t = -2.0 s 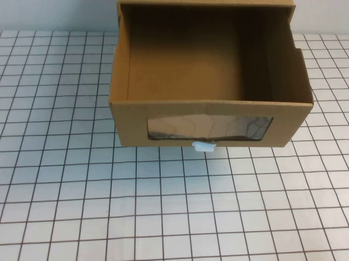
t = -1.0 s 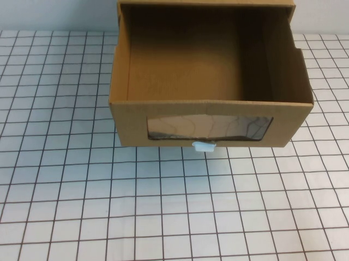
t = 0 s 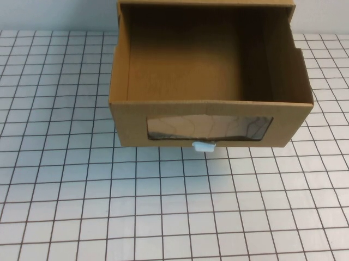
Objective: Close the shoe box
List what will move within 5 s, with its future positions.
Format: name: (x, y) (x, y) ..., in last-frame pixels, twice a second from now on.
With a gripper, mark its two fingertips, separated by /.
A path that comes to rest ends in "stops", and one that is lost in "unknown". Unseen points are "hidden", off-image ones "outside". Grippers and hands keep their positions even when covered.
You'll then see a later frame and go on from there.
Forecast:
brown cardboard shoe box drawer: (209, 77) (209, 77) (209, 77) (209, 77) (209, 77) (209, 75) (208, 64) (206, 52) (206, 49) (206, 46) (206, 41)
right gripper: outside outside outside (333, 79)/(332, 90) (262, 126)/(262, 137) (220, 149)/(223, 160) (203, 105)/(205, 115) (185, 61)/(188, 69) (186, 55)/(188, 62) (187, 48)/(189, 56) (221, 19)/(223, 29)

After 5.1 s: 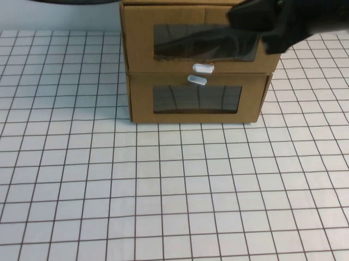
right gripper: (228, 14)/(231, 24) (336, 5)/(337, 14) outside outside outside outside outside outside outside outside outside

